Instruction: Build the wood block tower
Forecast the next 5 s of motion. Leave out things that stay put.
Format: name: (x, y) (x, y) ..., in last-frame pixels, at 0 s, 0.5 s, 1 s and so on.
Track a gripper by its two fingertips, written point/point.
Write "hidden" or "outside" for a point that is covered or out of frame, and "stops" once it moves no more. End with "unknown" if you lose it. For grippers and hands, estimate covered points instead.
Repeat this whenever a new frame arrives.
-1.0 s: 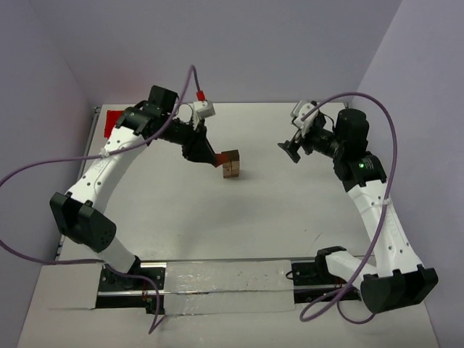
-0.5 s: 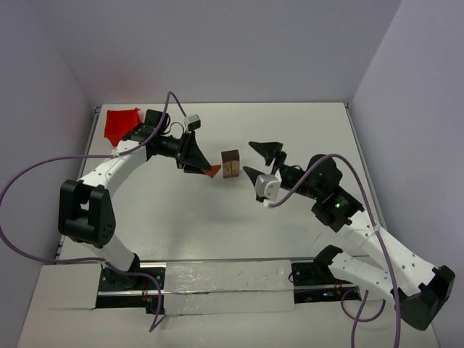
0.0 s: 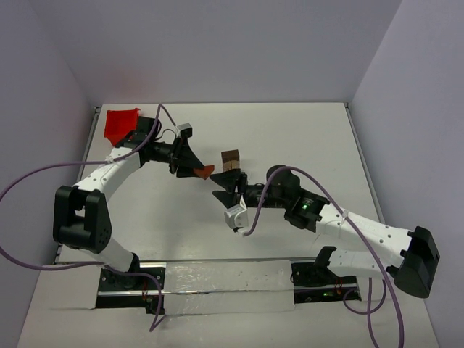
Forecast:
red-brown triangular wood block: (204, 172) (202, 178) (202, 178) (203, 179) (202, 182) (202, 182) (212, 175) (233, 151) (237, 151) stops
robot's left gripper: (204, 174)/(204, 167) (203, 180)/(203, 173) (203, 181)/(203, 173) (203, 181)/(203, 173) (203, 183)/(203, 176) (203, 183)/(203, 176) (184, 173)/(183, 152) (159, 156)/(166, 142) (150, 145)/(168, 145) (150, 142)/(170, 144) (151, 141)/(171, 143)
robot's right gripper: (212, 191)/(210, 176) (206, 187)/(203, 173) (207, 187)/(204, 175) (208, 187)/(206, 176) (207, 187)/(205, 177) (206, 184)/(204, 177) (211, 187)/(209, 179) (238, 156)/(237, 145) (241, 155)/(240, 145) (244, 148)/(241, 139) (243, 153)/(240, 144)

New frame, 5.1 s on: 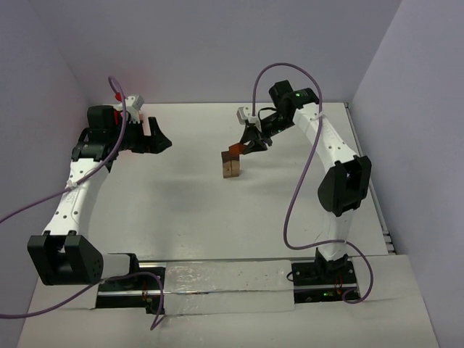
robot's left gripper: (151, 140)/(171, 142) (155, 139)/(174, 141) (156, 138)/(175, 140) (156, 138)/(175, 139) (156, 135)/(175, 137) (157, 135)/(176, 137) (157, 134)/(176, 136) (158, 134)/(176, 135) (159, 133)/(177, 134) (159, 133)/(177, 134) (154, 125)/(174, 126)
robot's right gripper: (242, 153)/(239, 145) (240, 154)/(237, 146) (238, 154)/(235, 146) (236, 154)/(233, 147) (236, 154)/(233, 146) (235, 154)/(232, 147) (234, 154)/(231, 146) (234, 155)/(231, 148) (234, 155)/(231, 148) (235, 157)/(230, 146) (231, 146)/(226, 124)

